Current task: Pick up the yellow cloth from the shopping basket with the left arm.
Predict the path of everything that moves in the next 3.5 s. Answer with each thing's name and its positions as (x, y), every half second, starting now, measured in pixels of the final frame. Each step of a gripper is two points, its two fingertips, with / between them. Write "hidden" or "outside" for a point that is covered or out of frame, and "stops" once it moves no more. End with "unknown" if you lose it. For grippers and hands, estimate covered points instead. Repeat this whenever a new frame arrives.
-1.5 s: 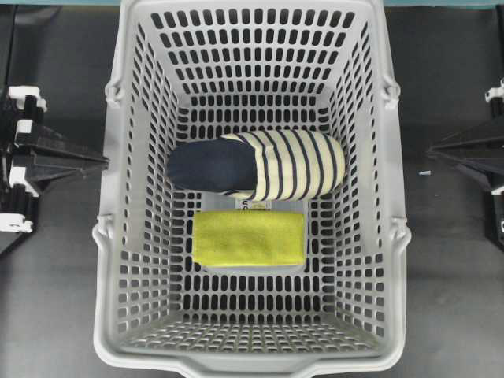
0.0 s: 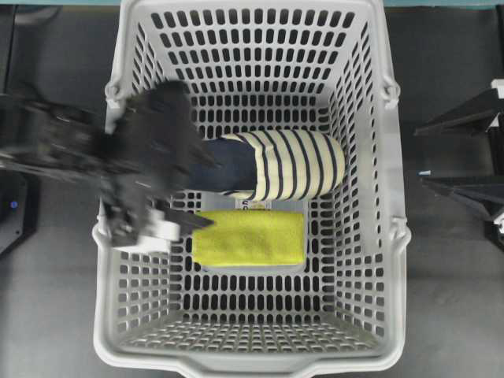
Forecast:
yellow cloth: (248, 238) (248, 238) (248, 238) (248, 235) (249, 232) (252, 228) (259, 222) (265, 217)
left gripper: (217, 164)/(214, 223) (228, 183)/(224, 238) (239, 203)/(233, 254) (241, 211)/(237, 248) (241, 216)/(238, 238) (242, 214)/(240, 230) (245, 207)/(242, 222) (247, 200)/(245, 215)
right gripper: (414, 132)/(421, 180) (415, 129)/(421, 178) (416, 127)/(421, 176) (420, 126)/(425, 175) (425, 125)/(430, 174) (431, 124)/(436, 173) (437, 122)/(443, 172) (443, 120)/(450, 171)

